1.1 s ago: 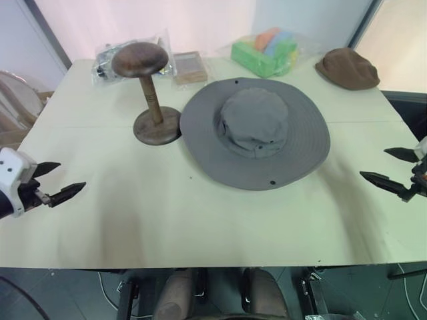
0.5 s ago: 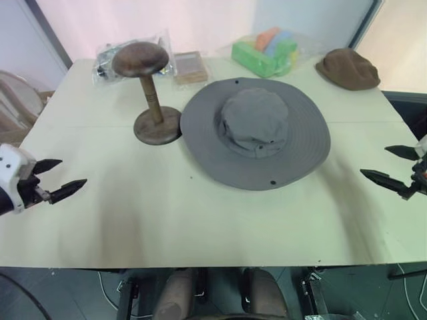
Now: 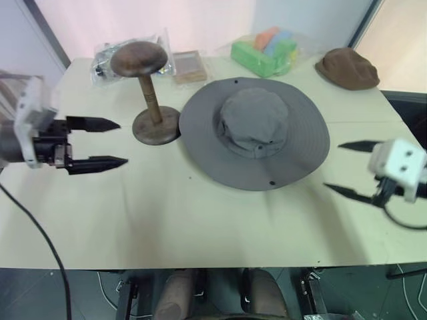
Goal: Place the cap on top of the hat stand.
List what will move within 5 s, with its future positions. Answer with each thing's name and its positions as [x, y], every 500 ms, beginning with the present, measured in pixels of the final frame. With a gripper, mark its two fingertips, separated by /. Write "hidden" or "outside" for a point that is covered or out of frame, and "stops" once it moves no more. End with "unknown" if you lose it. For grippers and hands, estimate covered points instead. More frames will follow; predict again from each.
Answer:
gray wide-brimmed hat: [255, 133] [253, 133] [250, 132] [247, 128] [284, 20] [211, 21] [124, 40] [106, 77] [106, 101] stops
left gripper: [121, 127]/[129, 161] [149, 142]/[149, 177] [163, 144]/[161, 179] [161, 141]/[161, 175] [137, 112]/[147, 141] [86, 120]/[85, 151] [30, 134]/[14, 167] [14, 133]/[0, 167] [11, 131]/[0, 165] [21, 144]/[0, 176] [23, 159]/[0, 191]
right gripper: [338, 146]/[323, 184] [304, 158]/[291, 187] [280, 154]/[268, 171] [268, 163]/[266, 169] [307, 25]/[303, 29] [243, 23]/[242, 27] [171, 45]/[173, 50] [156, 80]/[157, 85] [159, 113]/[161, 122] [172, 108]/[176, 133] [249, 118]/[248, 147]

